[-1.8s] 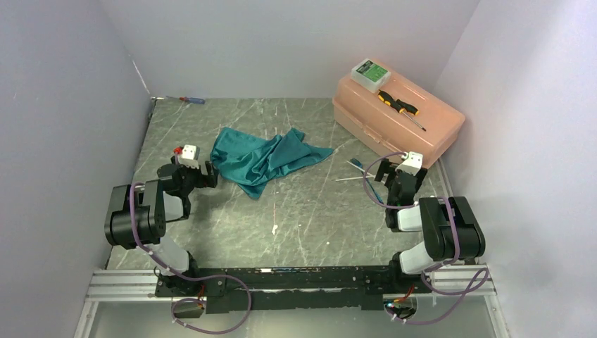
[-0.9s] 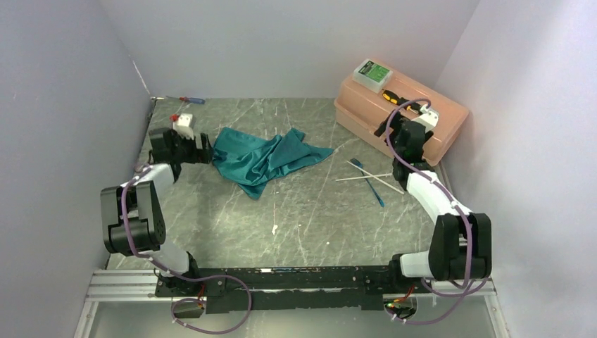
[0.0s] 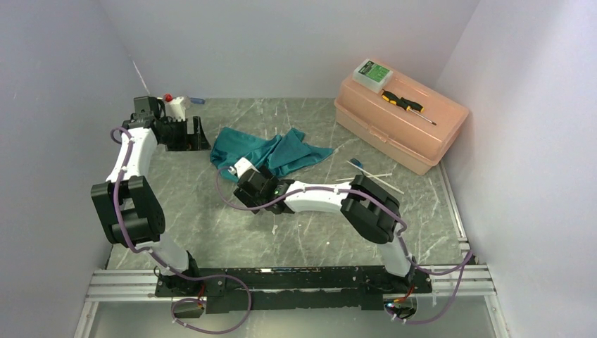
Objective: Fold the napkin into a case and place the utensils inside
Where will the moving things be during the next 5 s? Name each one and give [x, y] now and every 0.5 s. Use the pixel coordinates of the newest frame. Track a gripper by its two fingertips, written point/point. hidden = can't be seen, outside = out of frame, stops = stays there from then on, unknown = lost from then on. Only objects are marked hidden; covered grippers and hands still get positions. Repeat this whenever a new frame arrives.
teal cloth napkin: [264, 159] [264, 159] [265, 155] [273, 160] [282, 167] [289, 169] [290, 159] [288, 145] [280, 141] [287, 154] [280, 169]
left gripper: [197, 118]/[207, 142] [196, 118]/[206, 143] [199, 124]/[207, 149] [217, 135]/[218, 160] [240, 153]/[234, 175] [250, 177]/[244, 189] [243, 160]/[238, 168] [230, 130]/[228, 135] [204, 103]/[202, 107] [190, 117]/[187, 123] [213, 124]/[210, 130]
right gripper: [238, 192]/[254, 211] [235, 191]/[250, 206] [260, 167]/[268, 178] [293, 155]/[298, 163] [319, 153]/[324, 161] [323, 152]/[327, 161] [330, 142]/[334, 150] [337, 129]/[340, 137] [354, 117]/[355, 124] [369, 114]/[370, 121] [345, 115]/[348, 122]

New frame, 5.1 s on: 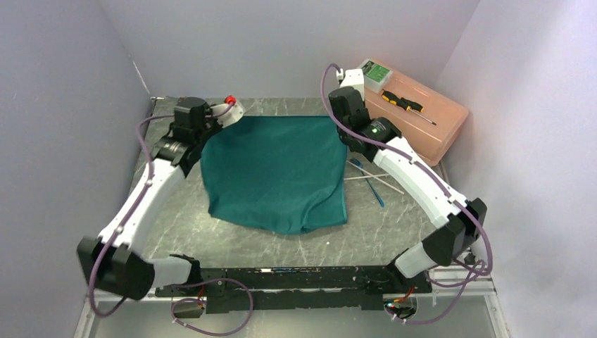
teal cloth napkin: [275, 173] [277, 166] [276, 166] [275, 166] [274, 166] [272, 167] [268, 168] [268, 168] [268, 168] [265, 164] [264, 162]
left gripper: [224, 124]/[220, 130] [238, 114]/[231, 120] [243, 125]/[232, 134] [246, 170]/[231, 185] [242, 191]/[228, 203] [229, 188]/[219, 197] [235, 179]/[215, 195] [240, 193]/[222, 209] [248, 205]/[231, 221] [277, 218]/[256, 229] [275, 219]/[255, 232]
right gripper: [334, 116]/[337, 122] [315, 101]/[329, 104] [307, 106]/[332, 108] [299, 160]/[307, 175] [292, 173]/[295, 195] [293, 172]/[297, 196] [296, 190]/[302, 212] [308, 200]/[313, 216] [319, 205]/[322, 216] [315, 186]/[318, 193] [322, 182]/[325, 189]

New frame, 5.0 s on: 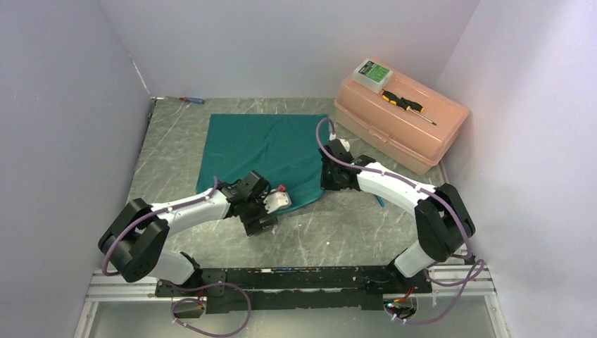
left gripper: [276, 219]/[257, 232] [250, 203]/[232, 215] [234, 199]/[226, 206] [230, 198]/[222, 204] [232, 187]/[225, 192] [235, 176]/[227, 180] [238, 165]/[230, 169] [249, 154]/[230, 168] [235, 169]/[216, 185] [229, 167]/[212, 184] [205, 155]/[196, 180]
right gripper: [322, 182]/[325, 189] [322, 180]/[325, 187] [322, 180]/[325, 186] [324, 182]/[326, 189] [321, 172]/[325, 177] [319, 161]/[323, 166] [316, 150]/[321, 155] [316, 141]/[330, 146] [313, 168]/[321, 174] [317, 177]/[323, 183] [320, 173]/[325, 180]

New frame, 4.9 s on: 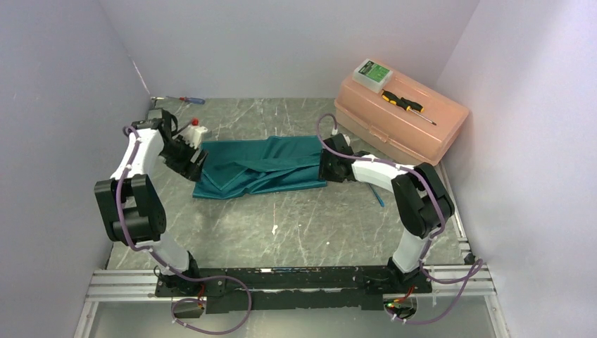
left gripper: [205, 154]/[196, 179] [202, 162]/[197, 189] [200, 175]/[196, 191] [198, 185]/[196, 192] [195, 189]/[193, 193] [191, 191]/[189, 195] [192, 170]/[188, 188] [207, 156]/[199, 183] [219, 162]/[206, 184] [210, 158]/[202, 182] [200, 157]/[198, 182]
right gripper: [320, 173]/[325, 180] [321, 175]/[325, 182] [323, 178]/[326, 184] [324, 179]/[326, 185] [324, 184]/[326, 189] [323, 192]/[326, 198] [324, 173]/[332, 179] [318, 155]/[328, 159] [307, 155]/[318, 159] [270, 157]/[278, 161] [245, 163]/[253, 167]

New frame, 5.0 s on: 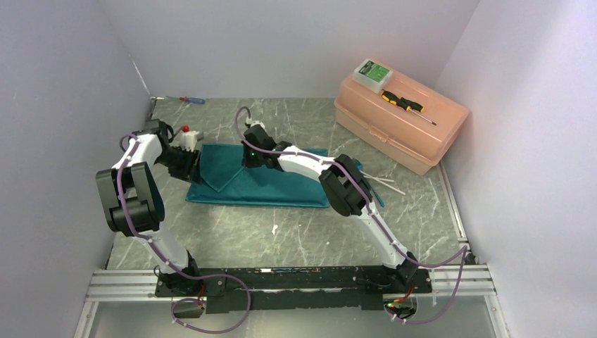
left gripper: [200, 157]/[198, 182] [203, 170]/[200, 194] [206, 166]/[200, 190] [211, 167]/[201, 189] [211, 172]/[205, 182] [209, 164]/[204, 169] [208, 151]/[201, 156] [216, 161]/[209, 166] [225, 171]/[217, 175] [228, 174]/[220, 177] [219, 159]/[212, 164]
right gripper: [243, 163]/[251, 167] [239, 162]/[246, 165] [253, 168]/[263, 174] [263, 191]/[269, 195] stops

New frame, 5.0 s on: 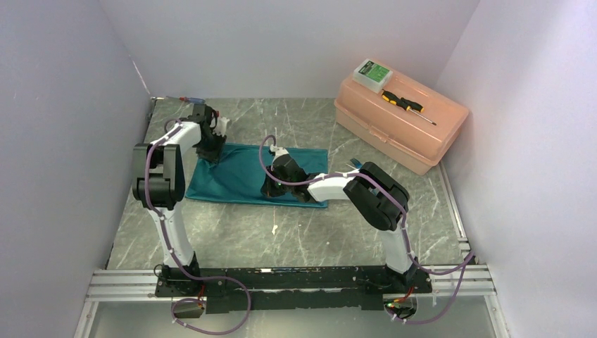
left gripper: [218, 158]/[212, 162] [215, 143]/[206, 145] [228, 165]/[219, 166] [220, 152]/[214, 155] [216, 142]/[209, 143] [217, 146]/[205, 145] [215, 176]/[205, 179] [206, 196]/[200, 200] stops
right gripper: [263, 191]/[270, 196] [263, 191]/[270, 196] [263, 191]/[270, 196] [263, 191]/[270, 196] [265, 189]/[272, 193] [274, 172]/[284, 176] [302, 161]/[310, 165] [316, 157]/[322, 161] [317, 178]/[323, 182] [318, 202]/[325, 207] [323, 203]/[329, 208]

